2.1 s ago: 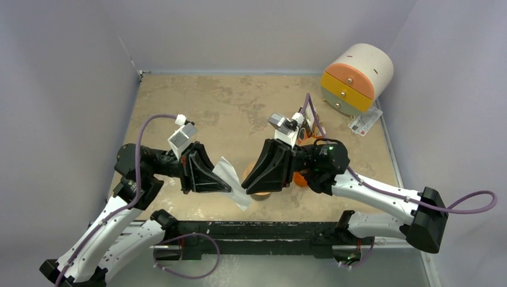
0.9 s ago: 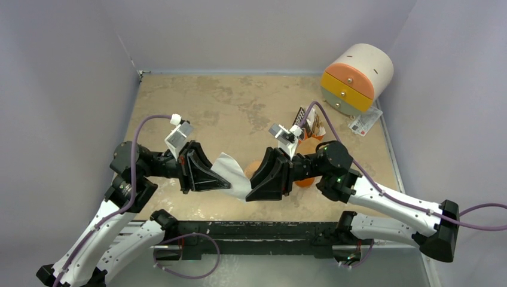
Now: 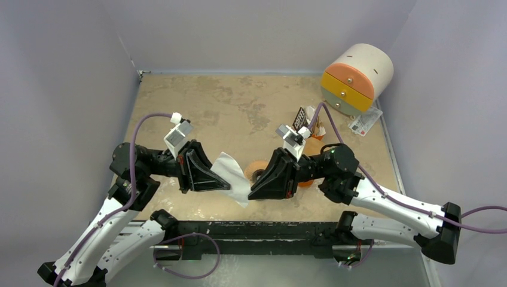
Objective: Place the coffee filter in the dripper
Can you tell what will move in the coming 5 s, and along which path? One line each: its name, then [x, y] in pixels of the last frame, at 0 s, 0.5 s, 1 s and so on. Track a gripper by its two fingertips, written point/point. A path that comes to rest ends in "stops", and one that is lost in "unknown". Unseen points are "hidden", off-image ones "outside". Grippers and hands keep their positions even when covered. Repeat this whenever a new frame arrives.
white paper coffee filter: [232, 178] [230, 174] [228, 169] [229, 164] [231, 165] [234, 170] [236, 175] stops
robot's left gripper: [231, 183]/[230, 184] [233, 182]/[233, 183] [237, 180]/[237, 181] [237, 179]/[236, 179] [239, 170]/[239, 170] [238, 175]/[238, 176] [235, 181]/[235, 182] [234, 183]/[233, 184] stops
robot's right gripper: [248, 196]/[247, 195] [244, 195]/[244, 195] [228, 187]/[228, 187] [225, 178]/[225, 178] [227, 166]/[227, 166] [239, 169]/[240, 167] [259, 172]/[262, 168] [262, 184]/[264, 177] [251, 187]/[253, 180] [248, 186]/[249, 178] [241, 185]/[242, 178]

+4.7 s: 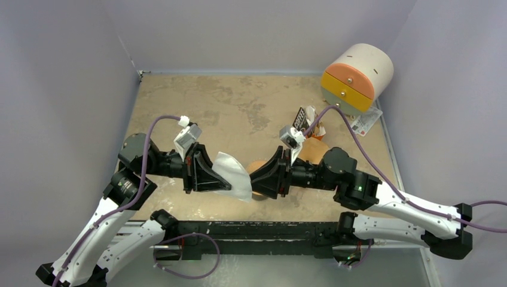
white paper coffee filter: [233, 176] [233, 177] [242, 170] [251, 163] [258, 158] hidden hidden hidden hidden hidden hidden
robot's left gripper: [232, 184]/[232, 185] [232, 185]/[232, 186] [232, 185]/[232, 186] [232, 171]/[233, 178] [224, 164]/[227, 171] [242, 143]/[242, 143] [253, 139]/[253, 139] [257, 144]/[257, 144] [251, 144]/[251, 144] [248, 149]/[249, 149] [249, 153]/[250, 153]
robot's right gripper: [245, 185]/[246, 179] [239, 183]/[240, 177] [235, 181]/[235, 181] [245, 171]/[245, 171] [265, 157]/[265, 157] [268, 157]/[268, 157] [261, 152]/[261, 152] [262, 146]/[262, 146] [260, 147]/[260, 147] [257, 152]/[257, 152] [253, 159]/[253, 159]

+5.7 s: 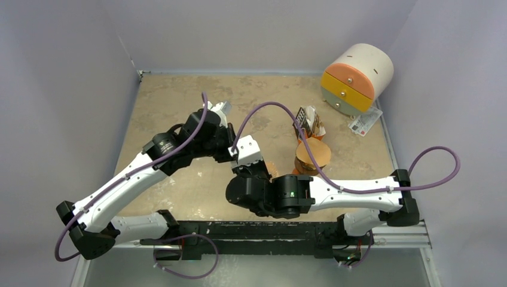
white paper coffee filter: hidden hidden [251, 173] [256, 179] [261, 173] stops
robot's left gripper: [247, 155]/[248, 155] [252, 159]/[253, 159] [255, 172]/[255, 172] [258, 172]/[259, 172] [261, 171]/[262, 171] [260, 171]/[261, 171] [260, 174]/[261, 174] [260, 175]/[262, 175] stops
robot's right gripper: [247, 158]/[247, 158] [250, 162]/[250, 162] [256, 168]/[256, 168] [262, 176]/[262, 176] [267, 170]/[267, 170] [263, 170]/[263, 170] [263, 174]/[263, 174] [266, 173]/[266, 173] [267, 174]/[267, 174] [269, 172]/[274, 173] [287, 168]/[293, 170]

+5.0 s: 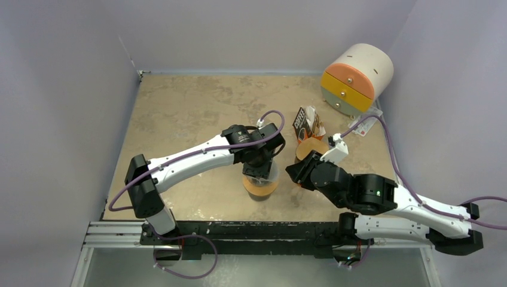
robot's left gripper: [257, 176]/[266, 178] [257, 176]/[266, 178] [264, 175]/[265, 175] [264, 175]/[265, 175] [262, 180]/[263, 180] [262, 181]/[263, 181] [259, 181]/[265, 182] [258, 179]/[268, 181] [259, 179]/[265, 180] [264, 175]/[265, 176] [264, 166]/[265, 166]
robot's right gripper: [287, 168]/[293, 170] [288, 168]/[295, 170] [289, 167]/[296, 170] [291, 168]/[298, 170] [293, 169]/[301, 172] [295, 171]/[302, 173] [294, 171]/[301, 173] [293, 171]/[301, 173] [293, 171]/[301, 173] [294, 170]/[302, 173] [299, 164]/[309, 164]

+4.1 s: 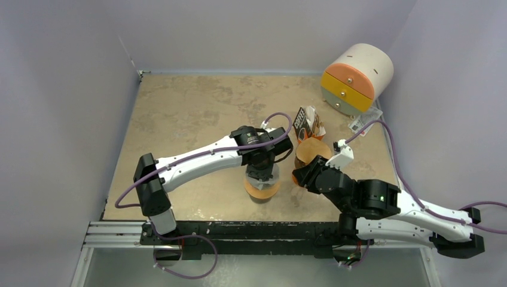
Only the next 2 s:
robot's left gripper: [261, 179]/[264, 180] [264, 174]/[265, 174] [264, 163]/[265, 163] [239, 137]/[256, 148] [204, 114]/[227, 122]
robot's right gripper: [294, 171]/[301, 173] [294, 170]/[302, 172] [300, 163]/[310, 163] [300, 151]/[326, 144] [326, 116]/[357, 115]

